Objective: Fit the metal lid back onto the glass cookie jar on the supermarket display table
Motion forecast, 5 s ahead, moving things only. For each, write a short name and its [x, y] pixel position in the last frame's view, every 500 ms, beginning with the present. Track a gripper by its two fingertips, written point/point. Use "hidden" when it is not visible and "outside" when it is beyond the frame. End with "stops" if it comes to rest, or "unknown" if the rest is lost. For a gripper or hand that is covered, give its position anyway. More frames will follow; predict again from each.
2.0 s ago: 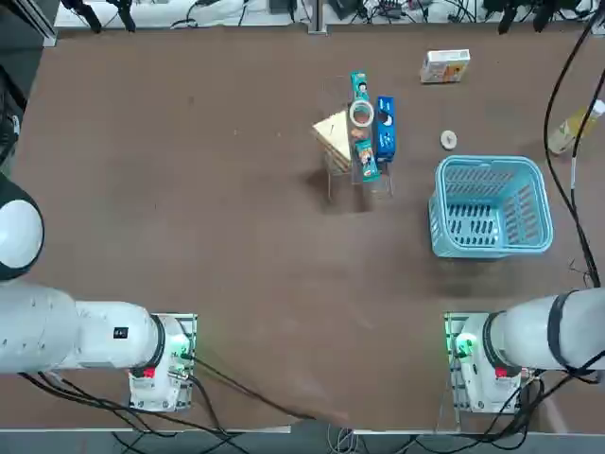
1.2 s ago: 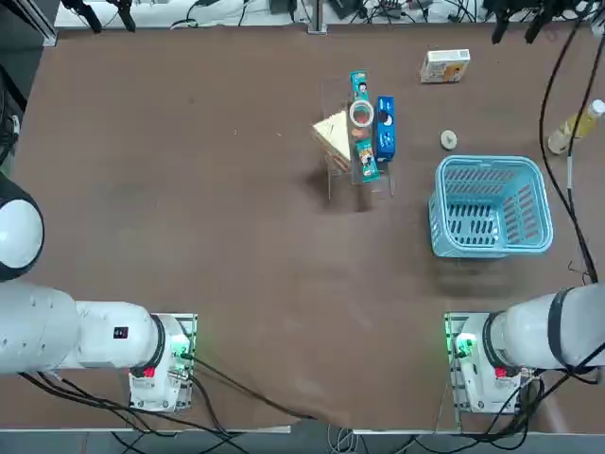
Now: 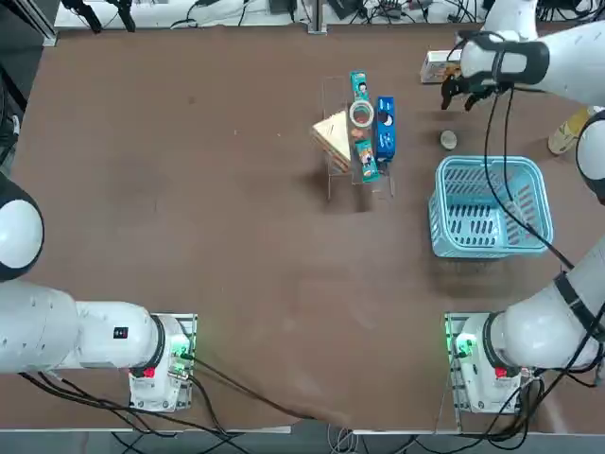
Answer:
small round metal lid: [448, 140] [448, 140] [448, 140] [448, 140] [448, 140] [448, 138] [449, 135] [436, 129] [410, 119] [385, 108] [369, 110]
right gripper: [443, 109]/[467, 110] [436, 128]/[458, 129] [437, 133]/[458, 134] [439, 135]/[460, 136] [440, 139]/[459, 140] [441, 137]/[458, 138] [443, 135]/[456, 135] [431, 128]/[442, 129] [405, 117]/[416, 119] [378, 105]/[389, 109] [363, 107]/[374, 112]

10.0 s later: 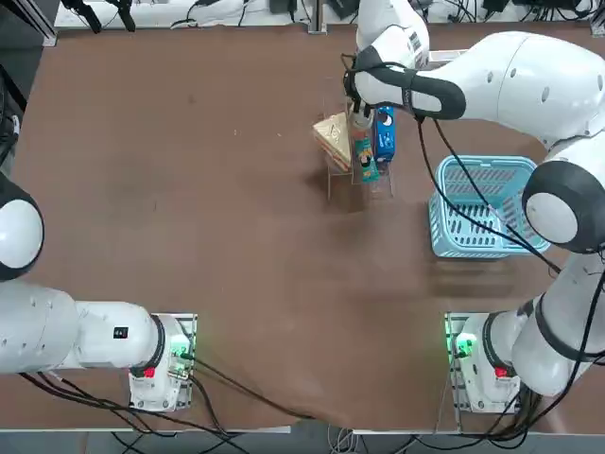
right gripper: [355, 113]/[366, 117] [355, 113]/[366, 118] [355, 113]/[367, 118] [355, 113]/[368, 119] [355, 113]/[369, 120] [357, 105]/[374, 114] [362, 89]/[382, 99] [387, 68]/[413, 76] [450, 48]/[483, 48] [515, 35]/[554, 31] [535, 29]/[575, 23]

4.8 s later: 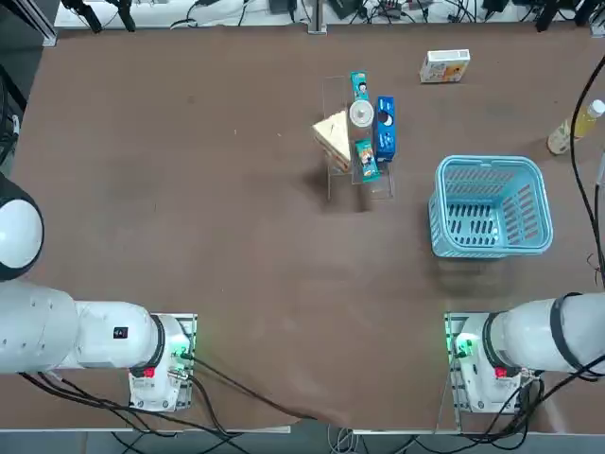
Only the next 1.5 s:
right gripper: [540, 30]/[579, 25] [530, 28]/[570, 21] [525, 21]/[564, 15] [519, 23]/[557, 17]

